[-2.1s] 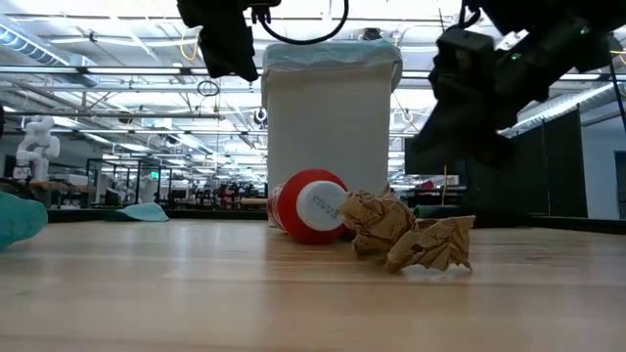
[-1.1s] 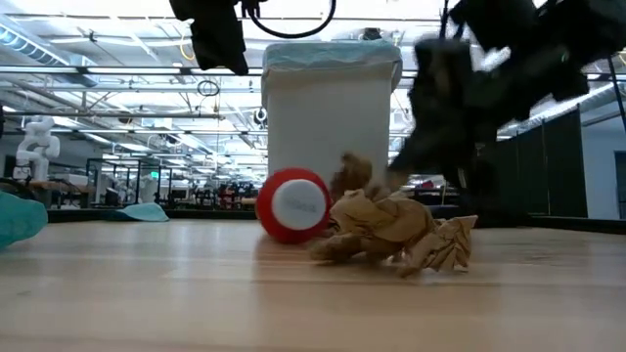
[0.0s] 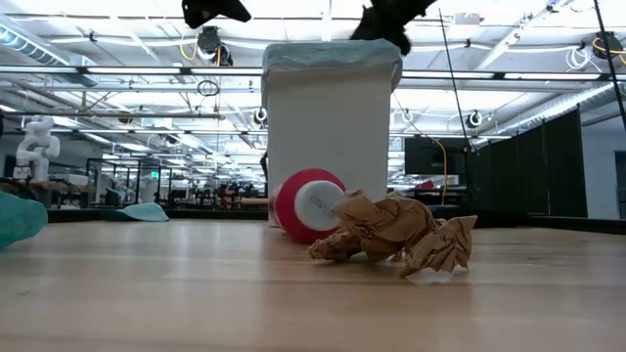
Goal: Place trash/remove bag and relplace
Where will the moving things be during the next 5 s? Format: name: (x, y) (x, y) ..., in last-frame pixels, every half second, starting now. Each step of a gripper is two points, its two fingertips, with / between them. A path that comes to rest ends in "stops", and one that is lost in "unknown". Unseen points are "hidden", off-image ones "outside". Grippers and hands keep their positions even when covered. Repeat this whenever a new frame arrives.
red bottle with white cap: (307, 205) (309, 205) (306, 205) (306, 205) (307, 205) (307, 205) (307, 205) (307, 205) (307, 205) (302, 205) (291, 205)
robot's left gripper: (247, 20)/(247, 0) (245, 21)/(246, 2) (246, 21)/(246, 3) (246, 23)/(246, 4) (249, 26)/(250, 8) (250, 27)/(251, 11) (250, 28)/(251, 12) (250, 30)/(252, 14) stops
robot's right gripper: (344, 52)/(345, 53) outside/(357, 15) (423, 32)/(427, 45) (440, 153)/(446, 166) (442, 185)/(449, 198) (428, 204)/(437, 215) (430, 222)/(439, 231) (418, 220)/(427, 230) (407, 223)/(416, 233) (407, 225)/(412, 232) (389, 196)/(389, 196)

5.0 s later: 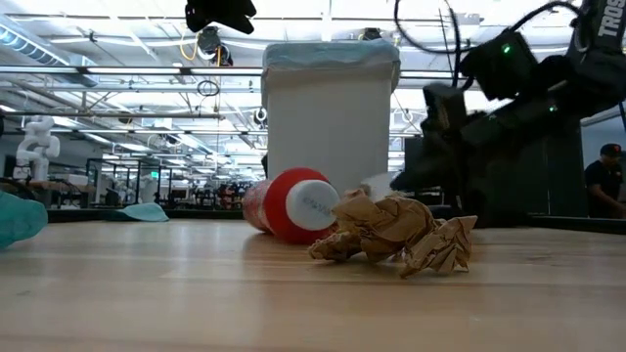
red bottle with white cap: (291, 205) (240, 204) (247, 204) (262, 204) (271, 204) (271, 204) (271, 204) (262, 204) (252, 204) (254, 205) (273, 205)
white plastic scrap: (379, 186) (370, 72) hidden hidden hidden hidden hidden hidden hidden hidden hidden
small crumpled brown paper: hidden (311, 215) (313, 212) (320, 212) (325, 212) (325, 212) (325, 212) (339, 132) (353, 53) (362, 5) hidden
small crumpled brown paper: hidden (337, 219) (337, 219) (344, 219) (347, 219) (347, 219) (347, 219) (345, 218) (343, 218) (347, 217) (357, 218)
robot's right gripper: (389, 196)/(389, 196) (383, 80)/(383, 80) outside (357, 36)/(358, 38) outside/(355, 13) (367, 21)/(368, 37) (356, 188)/(365, 197) (350, 236)/(353, 237) (351, 73)/(351, 74) outside (350, 46)/(350, 46)

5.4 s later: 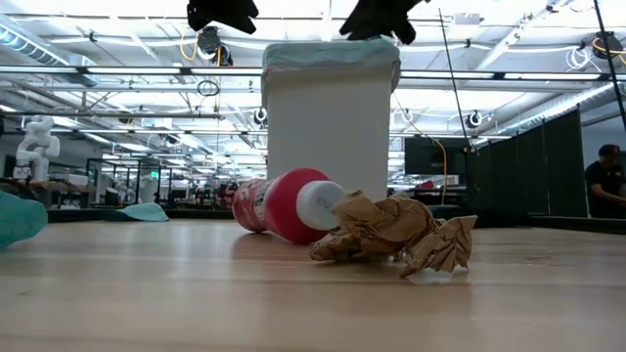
red bottle with white cap: (288, 205) (290, 205) (291, 205) (291, 205) (287, 205) (293, 205) (299, 205) (302, 205) (306, 205) stops
large crumpled brown paper: (395, 233) (395, 233) (395, 233) (394, 234) (393, 234) (392, 234) (392, 234) (392, 234) (392, 234) (392, 234) (391, 173)
small crumpled brown paper: (366, 219) (366, 219) (366, 219) (369, 219) (373, 171) hidden hidden hidden hidden hidden hidden
robot's left gripper: (253, 32)/(256, 17) (253, 32)/(256, 17) (253, 31)/(256, 17) (254, 30)/(257, 15) (254, 30)/(257, 15) (254, 30)/(257, 15) (265, 18)/(269, 2) (265, 18)/(269, 2) (264, 20)/(268, 4) (260, 23)/(263, 7) (260, 23)/(263, 7)
robot's right gripper: (341, 39)/(348, 46) outside (406, 97)/(408, 119) (385, 211)/(392, 229) (363, 197)/(363, 198) outside outside (326, 45)/(330, 51) outside/(370, 1) (402, 100)/(394, 119) (439, 188)/(417, 197)

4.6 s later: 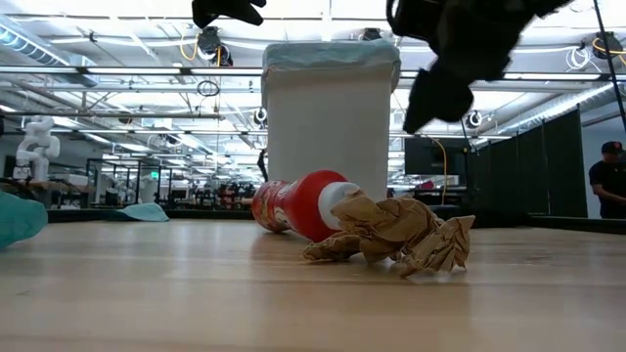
large crumpled brown paper: (392, 234) (391, 158) (390, 83) (389, 8) hidden hidden hidden hidden hidden hidden hidden
robot's right gripper: (413, 118)/(404, 139) (440, 227)/(419, 230) (399, 214)/(399, 215) (393, 21)/(393, 21) outside (334, 57)/(337, 59) outside/(364, 10) outside (467, 27)/(457, 45) outside/(616, 72) outside

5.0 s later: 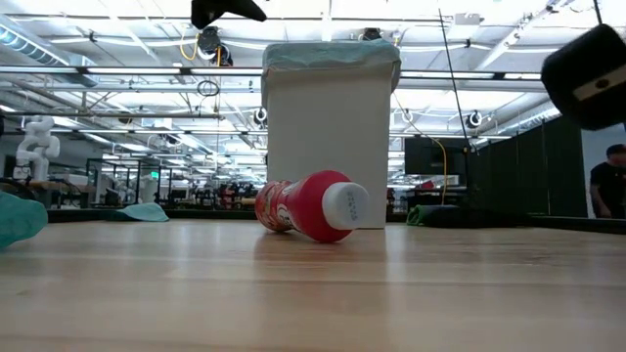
red bottle with white cap: (312, 206) (312, 206) (312, 206) (312, 206) (312, 206) (312, 206) (312, 206) (312, 206) (307, 206) (293, 205) (269, 205)
robot's left gripper: (264, 19)/(270, 1) (274, 37)/(280, 19) (290, 2)/outside outside outside outside outside (310, 18)/outside (346, 123)/(361, 111) (337, 175)/(353, 165) (285, 198)/(299, 188)
robot's right gripper: outside outside outside outside outside (326, 52)/(329, 56) outside outside (442, 22)/(441, 31) (451, 21)/(451, 28) (452, 23)/(452, 30)

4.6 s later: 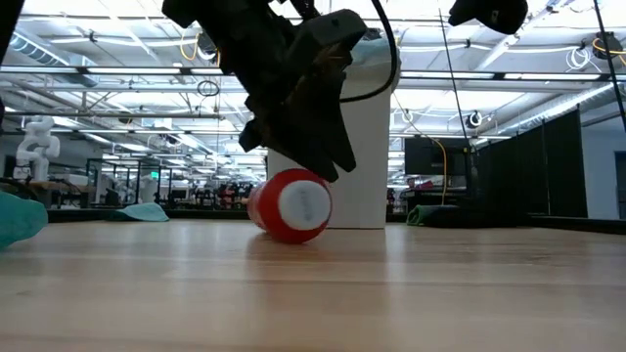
red bottle with white cap: (291, 205) (264, 205) (237, 205) (221, 204) (221, 204) (239, 204) hidden hidden hidden (332, 12) hidden
robot's left gripper: (334, 178)/(350, 168) (266, 204)/(280, 195) (222, 122)/(233, 103) (241, 86)/(254, 68) (247, 120)/(270, 103) (222, 212)/(264, 203) (219, 241)/(257, 232) outside outside (335, 33)/(358, 6) (322, 24)/outside
robot's right gripper: (451, 22)/(451, 29) (452, 23)/(452, 30) (452, 23)/(452, 30) (451, 25)/(450, 31) (451, 24)/(450, 31) (456, 30)/(455, 36) (456, 31)/(456, 37) (457, 31)/(456, 37) (453, 2)/(452, 9) outside outside

